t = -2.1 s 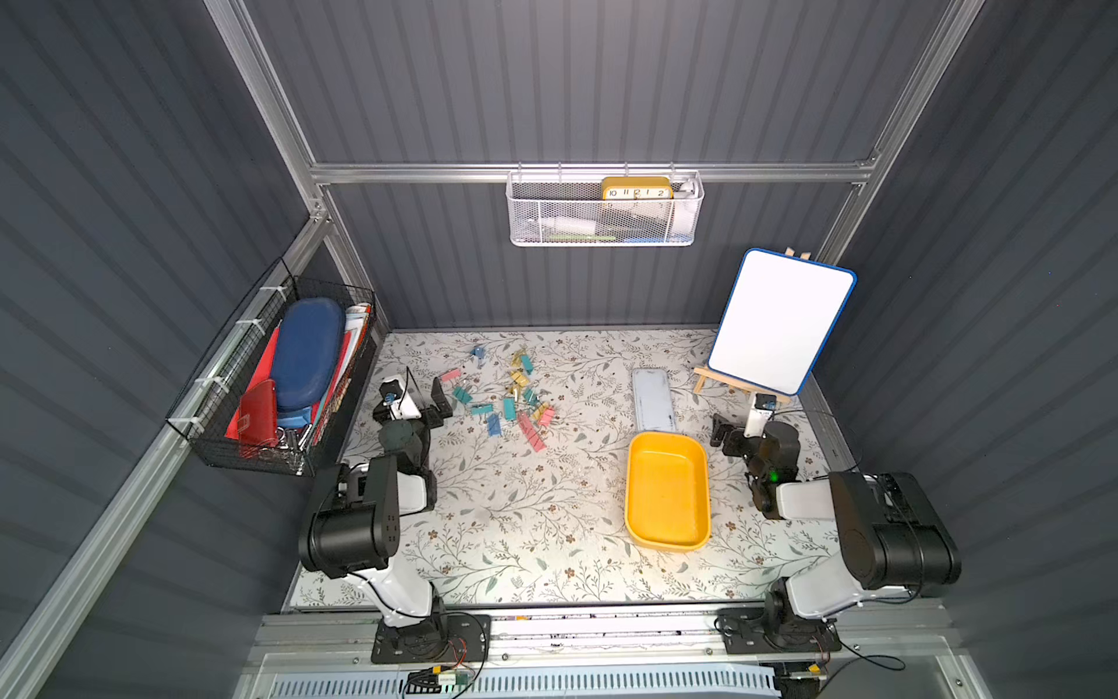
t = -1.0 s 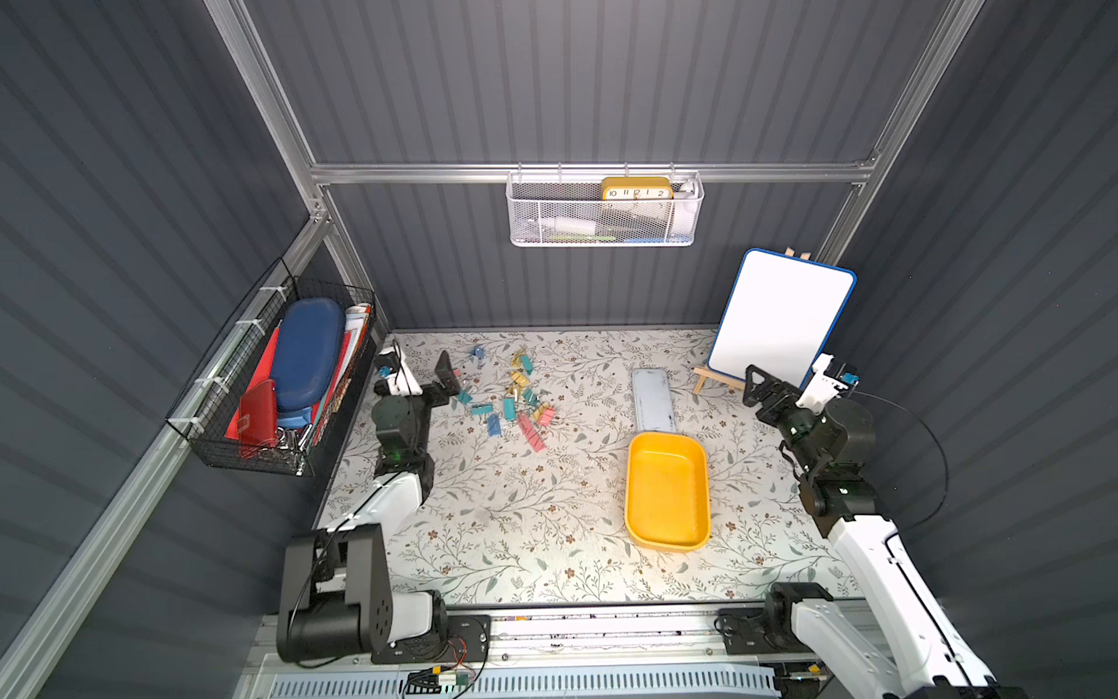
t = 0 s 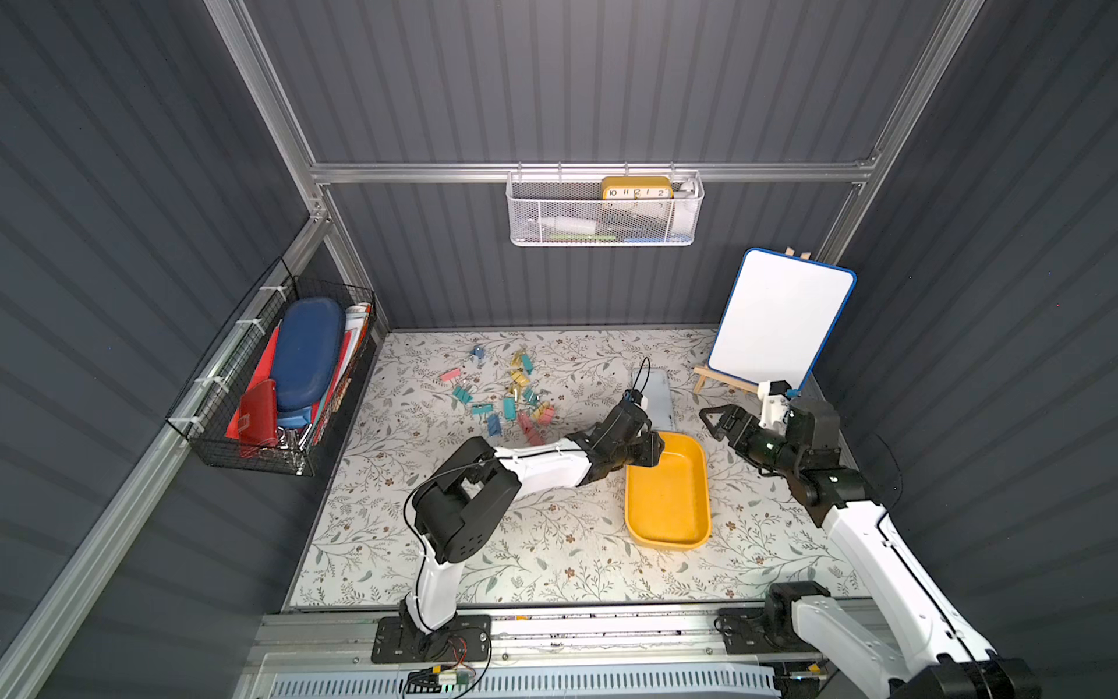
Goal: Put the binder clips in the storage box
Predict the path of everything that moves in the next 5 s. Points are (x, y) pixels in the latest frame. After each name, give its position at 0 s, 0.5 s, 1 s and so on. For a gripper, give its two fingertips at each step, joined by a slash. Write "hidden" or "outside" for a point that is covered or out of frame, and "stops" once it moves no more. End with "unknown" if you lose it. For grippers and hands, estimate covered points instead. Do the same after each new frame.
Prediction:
yellow storage box: (667, 489) (666, 488) (661, 483) (659, 482) (638, 474) (639, 476) (637, 480) (636, 483) (634, 479) (632, 479) (613, 481)
robot's left gripper: (646, 442)/(664, 444) (638, 429)/(661, 431) (630, 459)/(644, 460) (623, 441)/(623, 441) (601, 406)/(617, 408) (585, 465)/(620, 455) (609, 460)/(611, 460) (619, 445)/(621, 448) (598, 408)/(621, 433) (495, 377)/(540, 371) (442, 403)/(480, 374)
robot's right gripper: (702, 413)/(726, 430) (702, 415)/(726, 431) (700, 418)/(725, 434) (695, 426)/(721, 439) (681, 437)/(708, 446) (672, 437)/(700, 445) (671, 441)/(701, 447) (657, 466)/(690, 465) (661, 444)/(698, 440) (658, 444)/(676, 440) (665, 469)/(668, 468)

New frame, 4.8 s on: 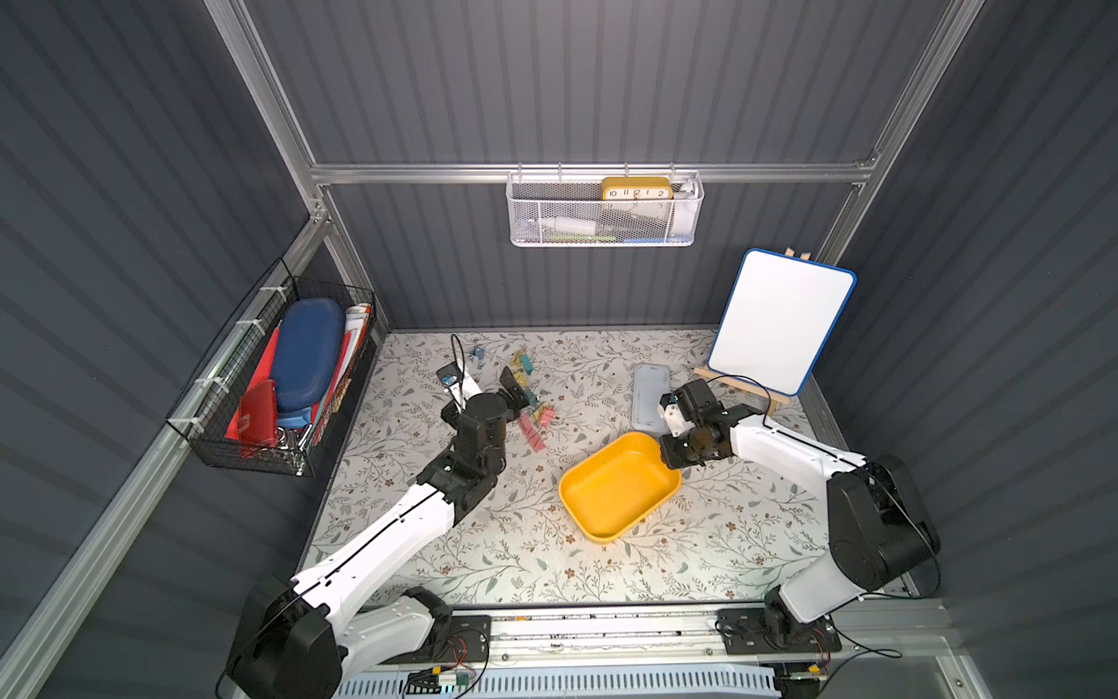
yellow storage box: (620, 486) (608, 489) (600, 503) (592, 517) stops
pink binder clip: (535, 440) (535, 440) (535, 440) (535, 440) (535, 440) (539, 432) (543, 455) (545, 501) (547, 529) stops
robot's left gripper: (463, 390)/(505, 369) (446, 407)/(484, 381) (452, 398)/(490, 380) (457, 397)/(494, 381) (460, 397)/(496, 381) (460, 397)/(496, 381) (461, 396)/(497, 381) (462, 396)/(499, 382) (466, 396)/(502, 382) (452, 396)/(488, 378) (440, 403)/(475, 381)
robot's right gripper: (663, 458)/(668, 456) (655, 488)/(657, 488) (620, 458)/(640, 456) (539, 438)/(556, 438) (533, 426)/(545, 426) (539, 426)/(539, 426) (560, 440)/(560, 440) (554, 516)/(554, 516) (546, 520)/(555, 521) (541, 429)/(560, 424) (514, 425)/(531, 419)

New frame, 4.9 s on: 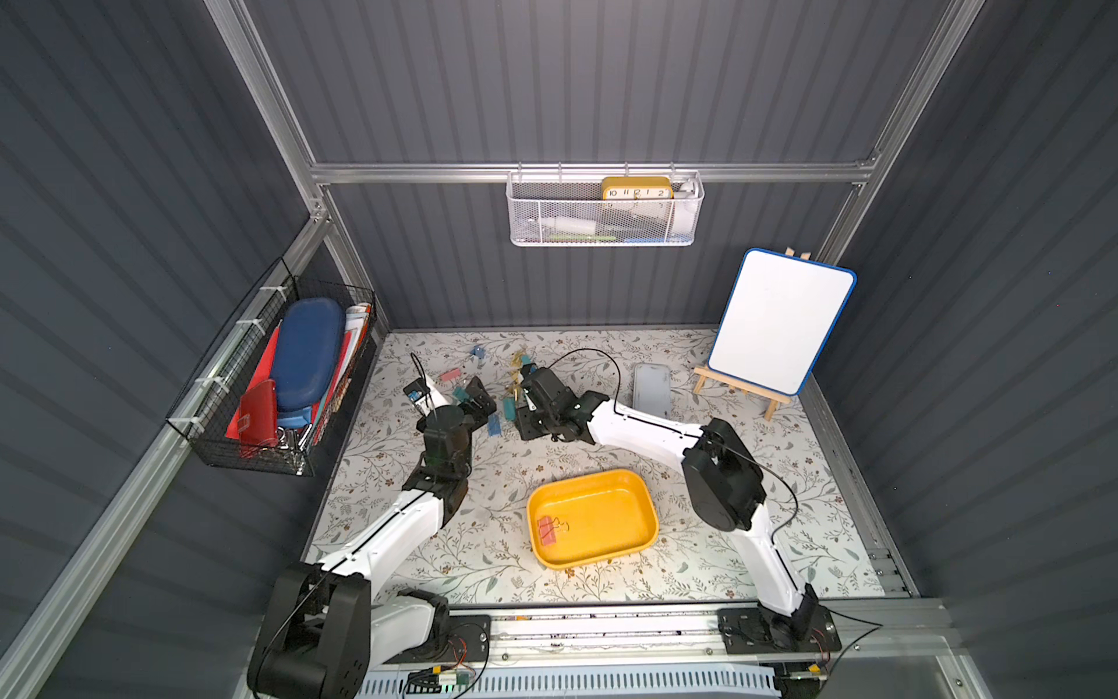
pink binder clip: hidden hidden hidden (567, 434) (565, 469) (562, 505) (563, 518) stops
robot's right gripper: (515, 422)/(532, 417) (516, 419)/(527, 416) (533, 412)/(533, 412) (585, 435)/(585, 435) (579, 488)/(579, 488) (568, 504)/(569, 505) (578, 472)/(594, 470) (540, 404)/(561, 400) (538, 420)/(556, 419) (542, 409)/(565, 404) (547, 410)/(564, 408)

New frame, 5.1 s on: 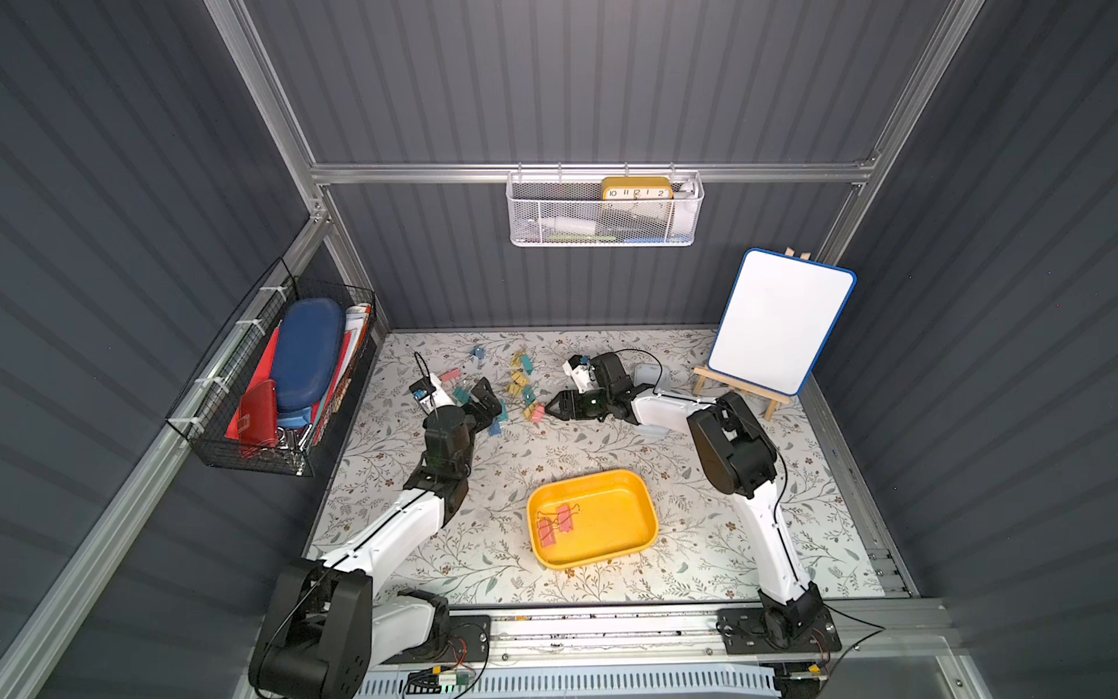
pink binder clip: (538, 414) (538, 413) (536, 414) (545, 416) (565, 463) (577, 522) (575, 541) stops
robot's left gripper: (448, 401)/(483, 381) (449, 402)/(484, 381) (449, 402)/(484, 381) (449, 402)/(484, 381) (449, 401)/(485, 382) (458, 398)/(495, 383) (464, 397)/(500, 384) (470, 395)/(505, 384) (525, 358)/(539, 356) (530, 381)/(538, 380) (523, 376)/(536, 373)
robot's right gripper: (546, 410)/(561, 409) (541, 419)/(552, 418) (535, 426)/(543, 425) (542, 429)/(542, 429) (564, 460)/(564, 460) (595, 551)/(595, 551) (576, 549)/(580, 547) (578, 518)/(589, 509) (627, 455)/(646, 449) stops

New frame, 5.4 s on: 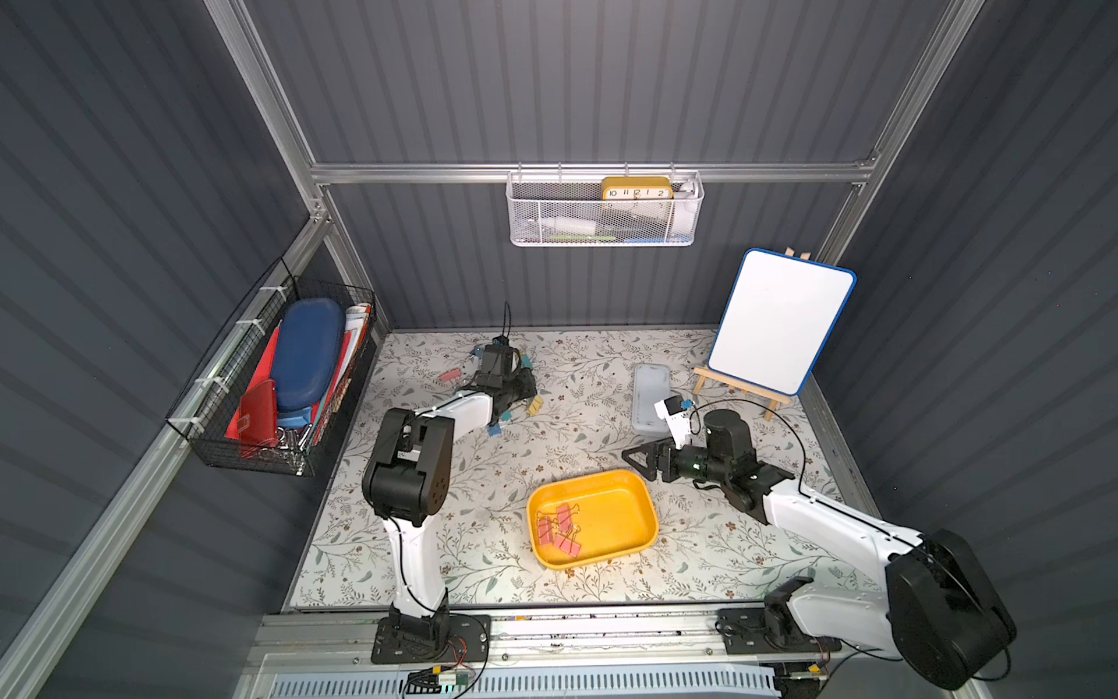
yellow binder clip: (533, 405) (536, 408) (542, 409) hidden hidden hidden (552, 514) stops
blue binder clip: (493, 425) (493, 425) (493, 425) hidden (493, 425) (493, 425) (493, 425) (493, 425) (493, 425) (501, 422) (516, 417)
robot's left gripper: (524, 381)/(534, 378) (531, 390)/(535, 389) (543, 392)/(543, 392) (603, 418)/(603, 418) (590, 505)/(590, 505) (579, 477)/(579, 477) (554, 486)/(557, 485) (510, 403)/(522, 397) (474, 391)/(498, 381) (492, 404)/(510, 399) (494, 409)/(497, 408)

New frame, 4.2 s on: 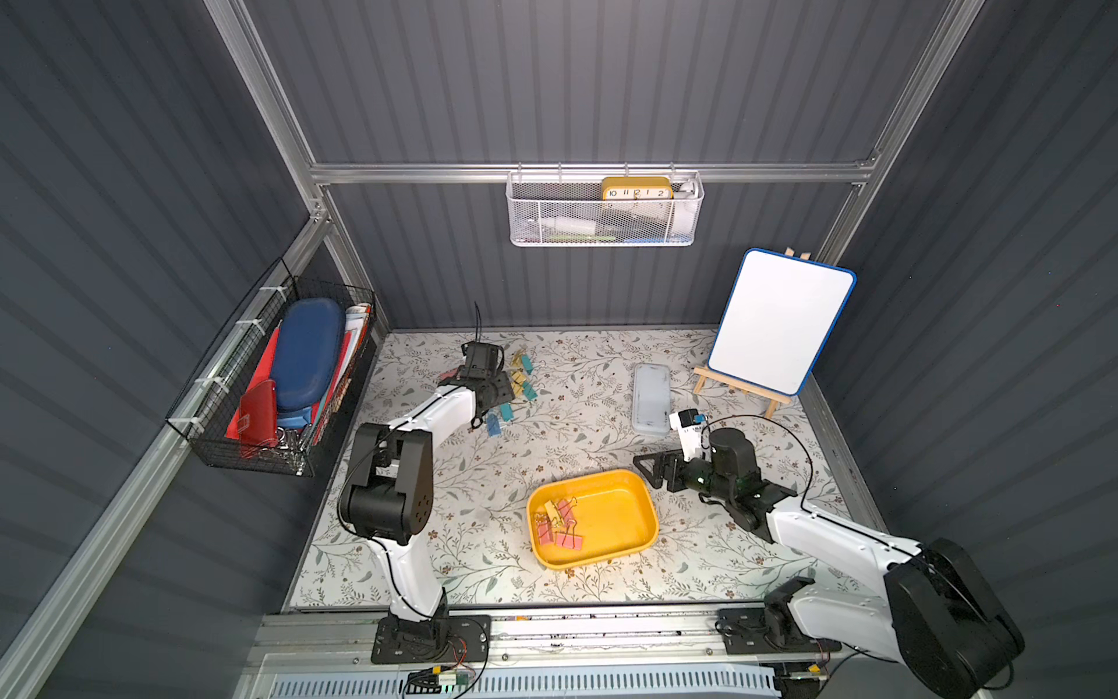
blue binder clip: (493, 425) (508, 419) (523, 414) (538, 409) (612, 466) (604, 540) (590, 543) stops
robot's left gripper: (480, 395)/(504, 387) (494, 411)/(504, 408) (498, 410)/(498, 410) (528, 389)/(528, 389) (621, 439)/(621, 439) (598, 511)/(598, 511) (572, 496)/(590, 491) (487, 377)/(527, 361) (493, 391)/(519, 384) (506, 396)/(520, 392) (506, 402)/(521, 398)

